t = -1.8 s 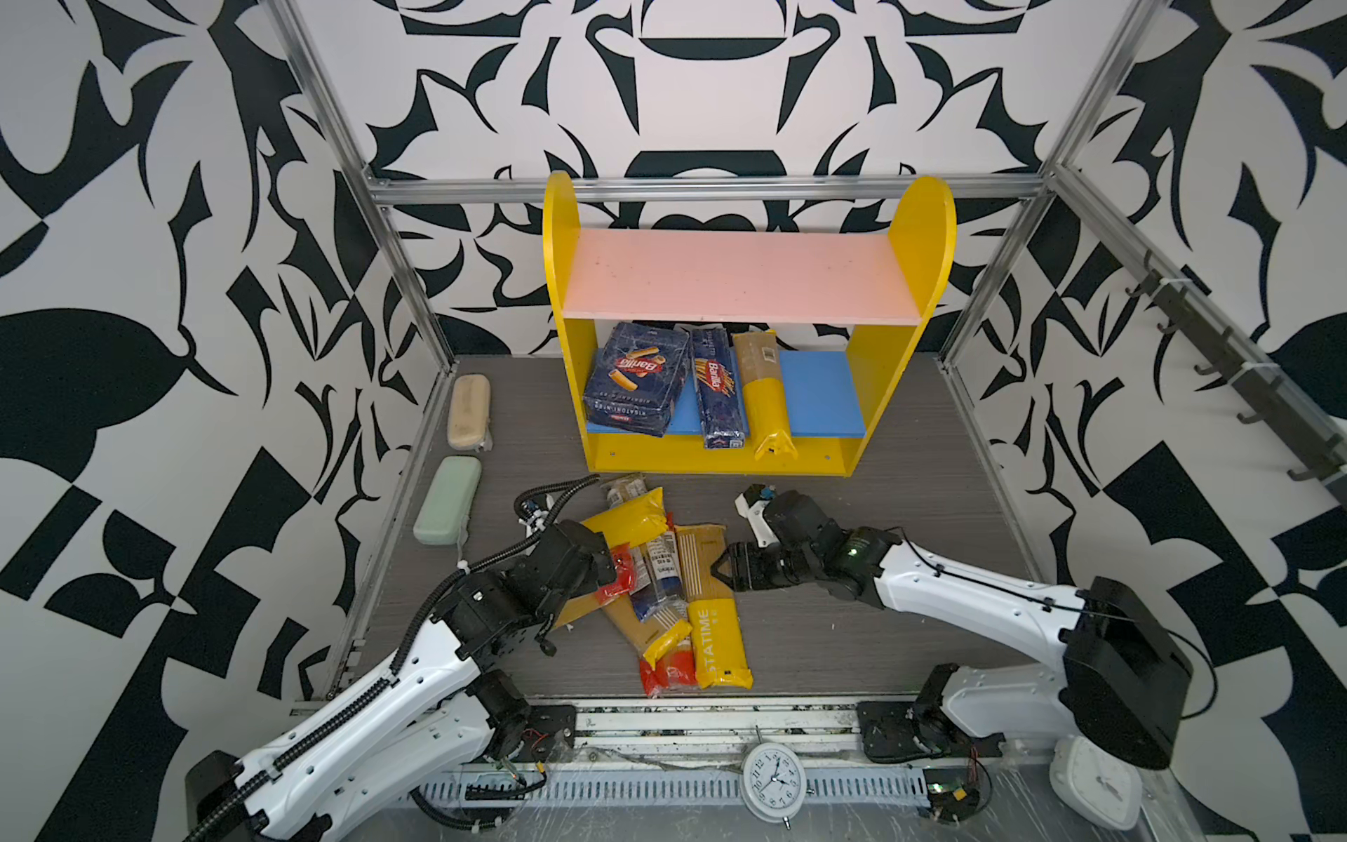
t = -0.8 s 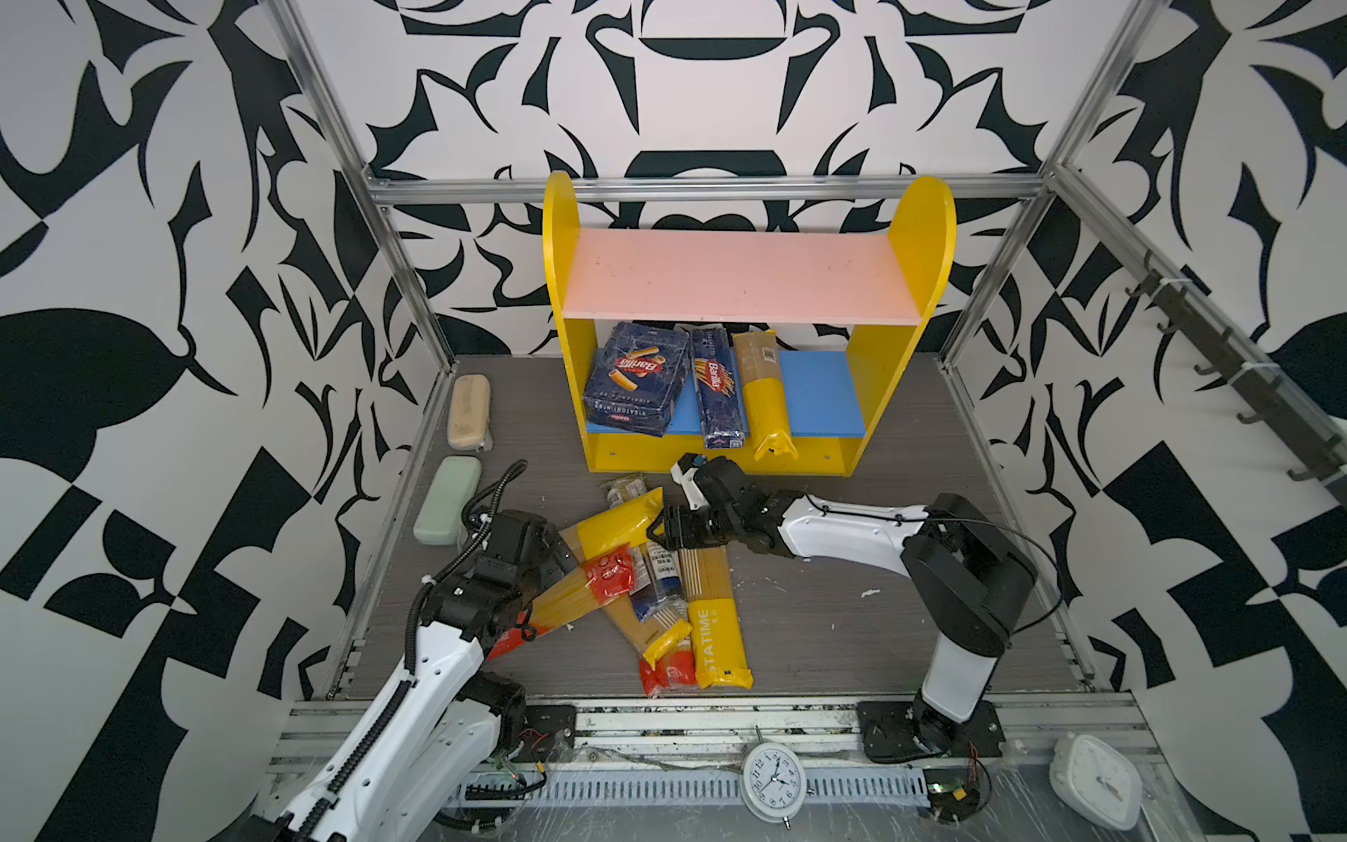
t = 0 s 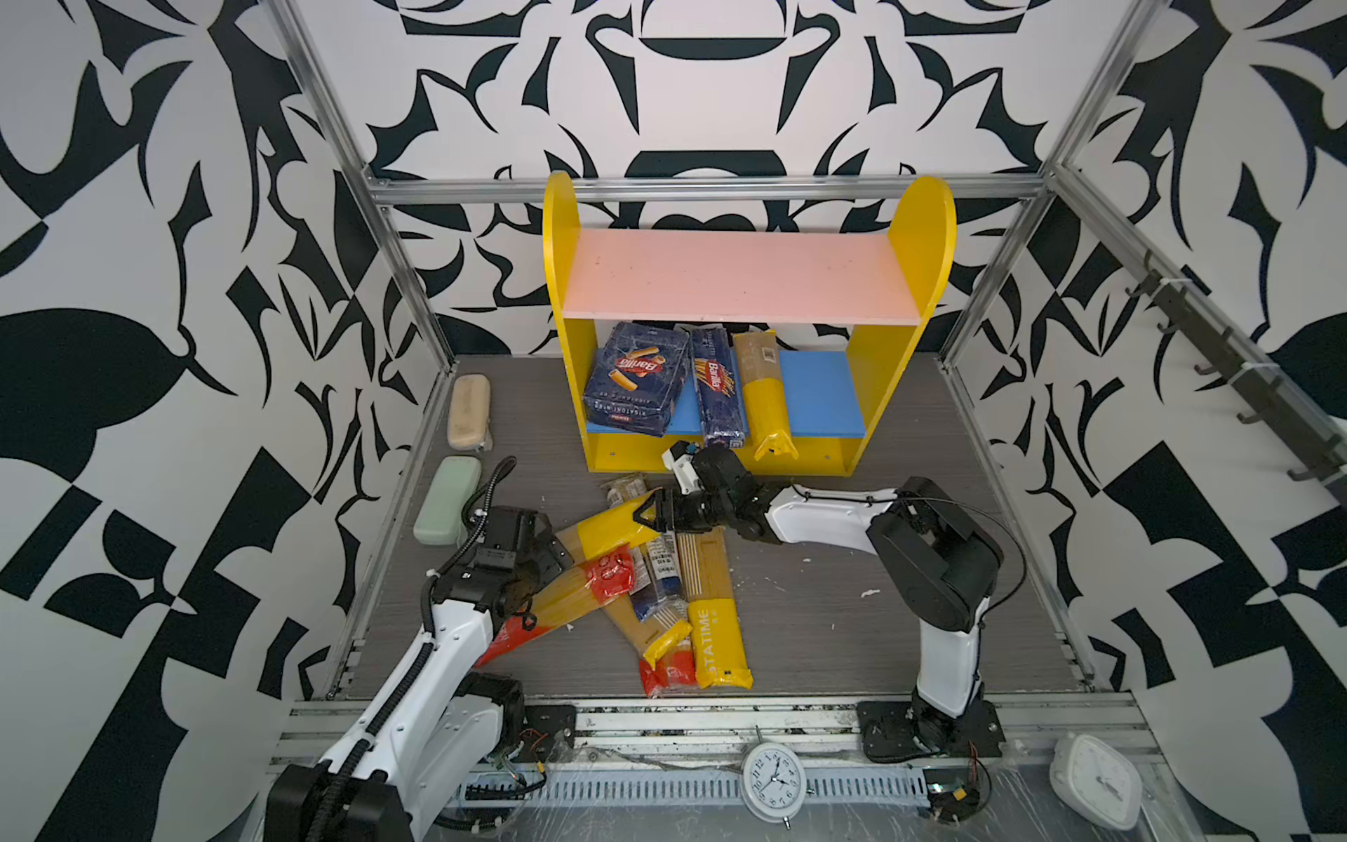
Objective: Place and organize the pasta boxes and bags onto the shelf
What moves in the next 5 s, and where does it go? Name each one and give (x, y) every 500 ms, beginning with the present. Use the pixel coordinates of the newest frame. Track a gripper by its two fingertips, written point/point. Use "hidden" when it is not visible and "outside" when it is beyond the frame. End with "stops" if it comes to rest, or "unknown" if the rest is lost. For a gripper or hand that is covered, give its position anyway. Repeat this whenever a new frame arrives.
yellow and tan spaghetti bag: (585, 543) (583, 541) (604, 545) (621, 573) (609, 574) (598, 575) (594, 576) (592, 578) (591, 579) (593, 569) (608, 550)
red-ended spaghetti bag: (558, 604) (556, 606) (551, 615) (528, 648) stops
robot's left gripper: (518, 584)/(560, 550) (519, 582)/(561, 547) (519, 588)/(560, 552) (525, 588)/(563, 553) (526, 586)/(564, 551) (522, 590)/(565, 550) (516, 568)/(562, 531) (491, 566)/(533, 523) stops
robot's right gripper: (634, 517)/(658, 518) (636, 512)/(646, 513) (662, 522)/(667, 522) (696, 556)/(717, 552) (706, 565)/(736, 549) (667, 582)/(702, 533) (641, 589)/(663, 532) (624, 595)/(640, 538) (618, 597)/(630, 541) (618, 576)/(622, 553) (633, 570)/(638, 551)

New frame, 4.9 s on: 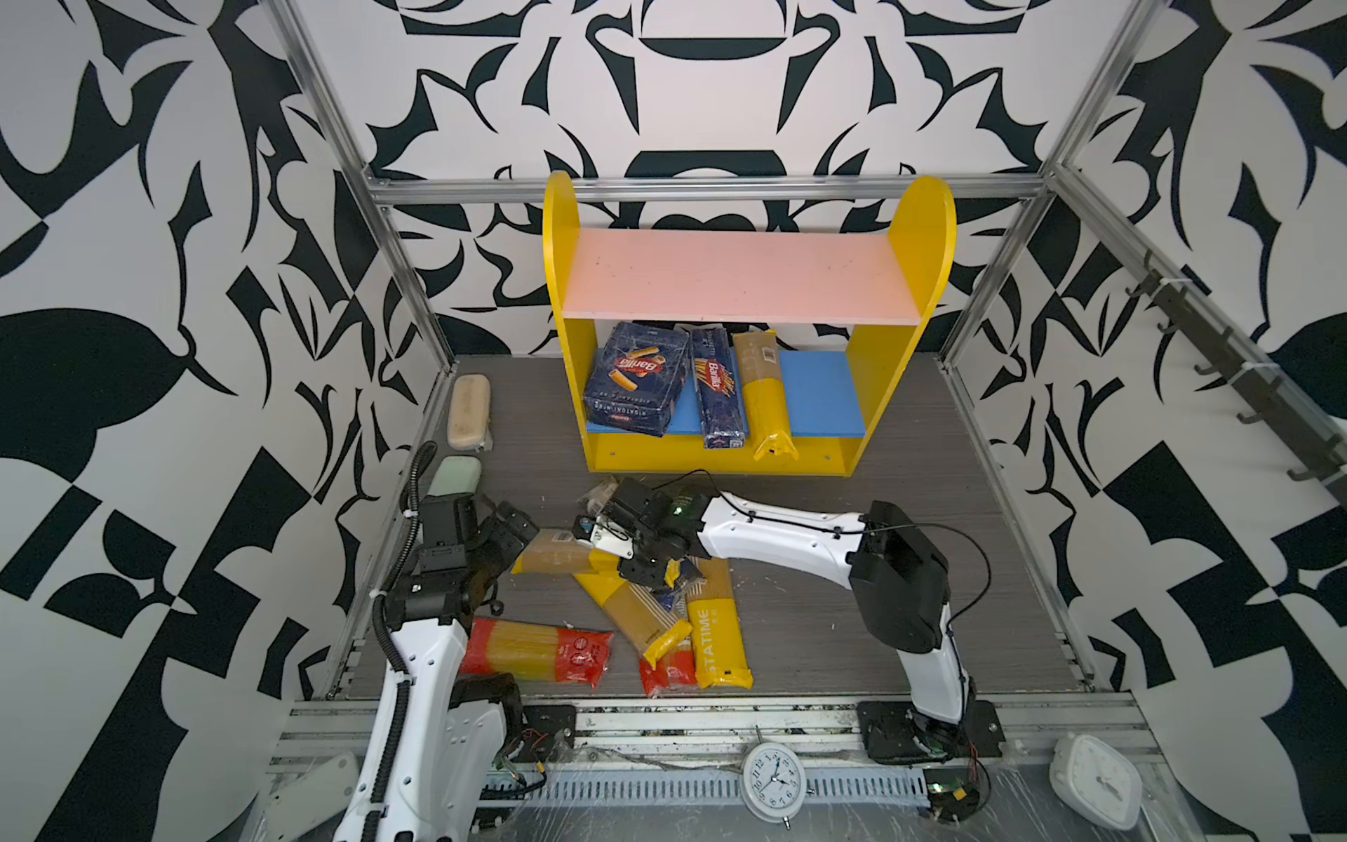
yellow and tan spaghetti bag: (600, 556) (640, 529) (681, 502) (741, 464) (806, 432) (820, 424) (818, 400) (818, 384) stops
robot's left gripper: (487, 562)/(526, 517) (482, 563)/(521, 516) (482, 568)/(521, 521) (482, 569)/(521, 522) (483, 568)/(522, 521) (490, 557)/(527, 511) (489, 545)/(527, 501) (511, 520)/(550, 480) (591, 493)/(639, 469) (651, 480)/(705, 470) (662, 474)/(716, 466)
robot's right gripper: (629, 569)/(635, 550) (660, 568)/(667, 552) (708, 553)/(717, 539) (785, 517)/(799, 506) (829, 485)/(846, 479) (832, 461)/(849, 458) (824, 434)/(840, 432) (820, 417)/(835, 417) (817, 402)/(832, 402) (809, 395)/(835, 395) (806, 381)/(855, 385)

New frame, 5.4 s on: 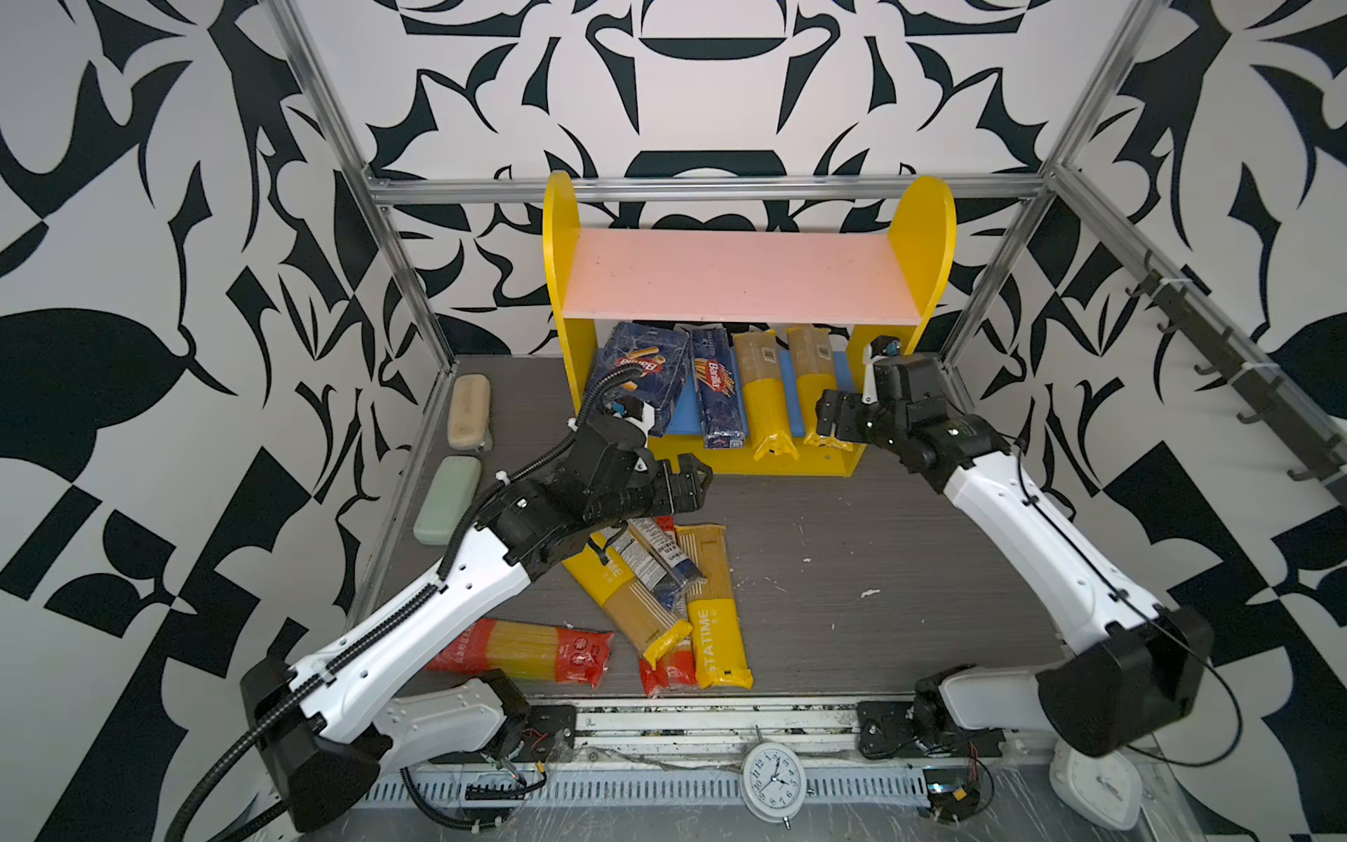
clear and blue spaghetti bag: (644, 539) (644, 539) (644, 541) (644, 545) (641, 544) (639, 544) (649, 546) (673, 520) (734, 445) (776, 360) (808, 272)
robot's left gripper: (656, 480)/(711, 474) (593, 507)/(649, 500) (535, 512)/(595, 504) (570, 497)/(634, 494) (566, 490)/(630, 488) (535, 510)/(599, 503) (534, 512)/(598, 503) (538, 511)/(602, 502) (541, 506)/(605, 498) (602, 446)/(667, 442) (678, 385)/(744, 387)
robot's right gripper: (817, 406)/(873, 412) (741, 495)/(795, 480) (671, 544)/(719, 519) (644, 573)/(689, 543) (638, 582)/(673, 555) (644, 573)/(658, 561) (667, 583)/(682, 571) (693, 567)/(709, 555) (759, 512)/(778, 498) (796, 432)/(819, 418) (821, 330)/(846, 322)

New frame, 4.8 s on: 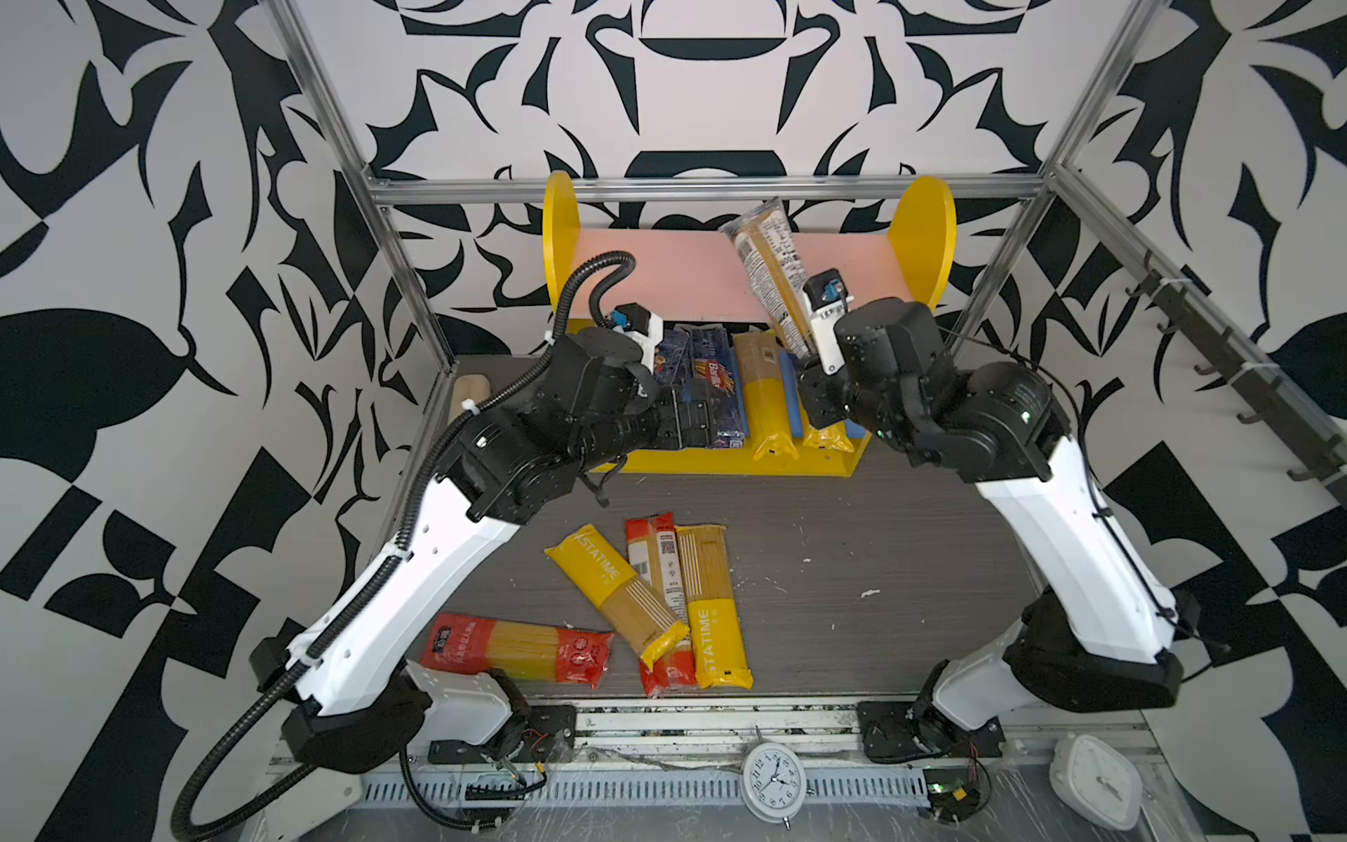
clear and blue spaghetti bag: (785, 301) (842, 227) (855, 250) (865, 264) stops
robot's left gripper: (660, 399)/(726, 399) (683, 375)/(749, 379) (695, 366)/(760, 376) (697, 362)/(761, 375) (625, 403)/(691, 411) (526, 515)/(587, 498) (464, 552)/(523, 525) (448, 579)/(511, 550) stops
robot's right gripper: (801, 363)/(826, 353) (842, 290)/(867, 285) (858, 276)/(882, 274) (858, 255)/(903, 253) (876, 299)/(923, 297) (761, 450)/(801, 433) (653, 591)/(682, 561) (597, 664)/(621, 623) (570, 676)/(590, 633) (560, 681)/(577, 636) (561, 673)/(577, 628)

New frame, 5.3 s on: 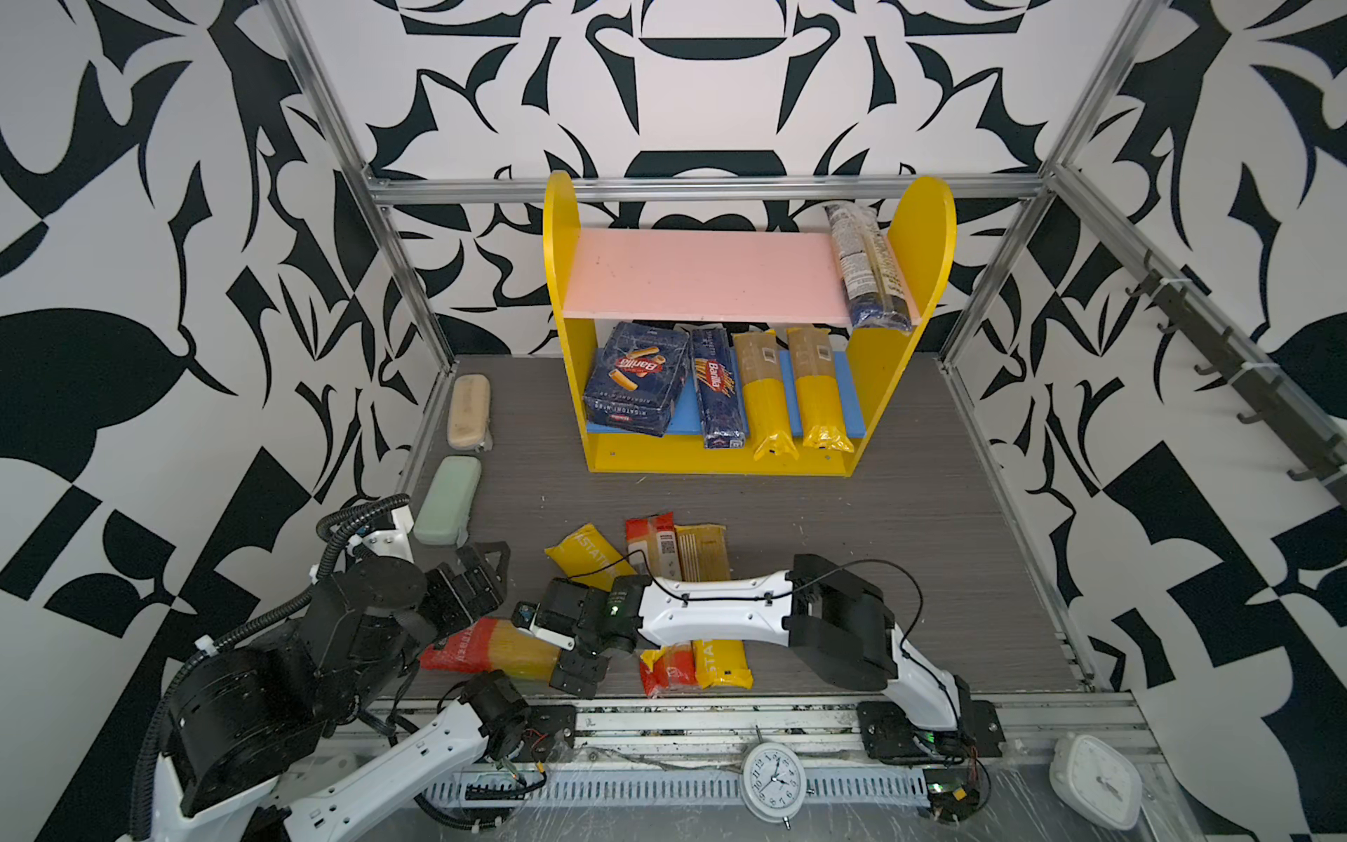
red-ended spaghetti bag: (516, 650) (514, 638) (545, 603) (594, 542) (657, 450) (725, 352) (725, 228) (766, 189) (790, 192) (785, 253) (786, 268)
robot's left gripper: (447, 575)/(510, 547) (446, 574)/(510, 545) (437, 569)/(500, 540) (431, 553)/(496, 524) (442, 534)/(510, 506) (551, 515)/(615, 495) (581, 500)/(643, 480) (585, 494)/(647, 475) (582, 492)/(643, 473) stops
robot's right gripper: (565, 681)/(585, 619) (569, 660)/(576, 639) (593, 634)/(600, 622) (613, 598)/(621, 587) (701, 514)/(712, 503) (785, 430)/(800, 418) (771, 315)/(790, 304) (791, 263)/(808, 255) (811, 266)/(829, 260) (803, 270)/(834, 262) (807, 251)/(845, 244)

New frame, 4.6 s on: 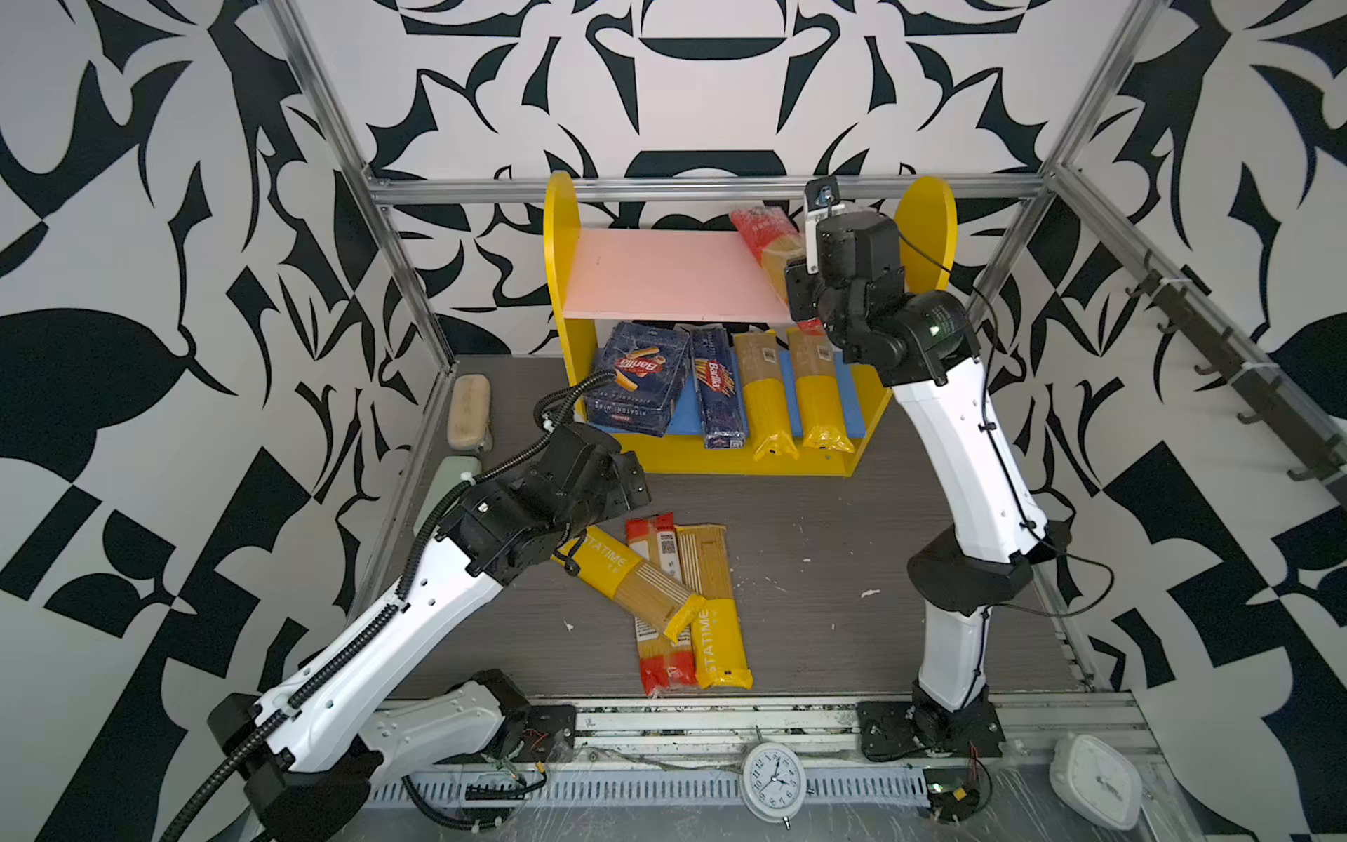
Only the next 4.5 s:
yellow spaghetti bag with clear window: (627, 579) (627, 579) (627, 579) (627, 579) (627, 579) (622, 581) (606, 588) (573, 598) (585, 560) (598, 528)
robot's left gripper: (581, 491)/(641, 471) (576, 496)/(635, 474) (599, 566)/(656, 543) (622, 611)/(677, 586) (641, 609)/(694, 582) (632, 618)/(682, 588) (616, 629)/(642, 613) (576, 642)/(603, 629) (579, 604)/(607, 596) (582, 576)/(614, 574)
robot's right gripper: (800, 263)/(836, 254) (811, 251)/(850, 244) (826, 346)/(872, 332) (817, 500)/(881, 477) (792, 583)/(848, 554) (795, 584)/(849, 555) (794, 583)/(849, 554) (772, 587)/(826, 555) (761, 580)/(815, 547) (760, 555)/(818, 524)

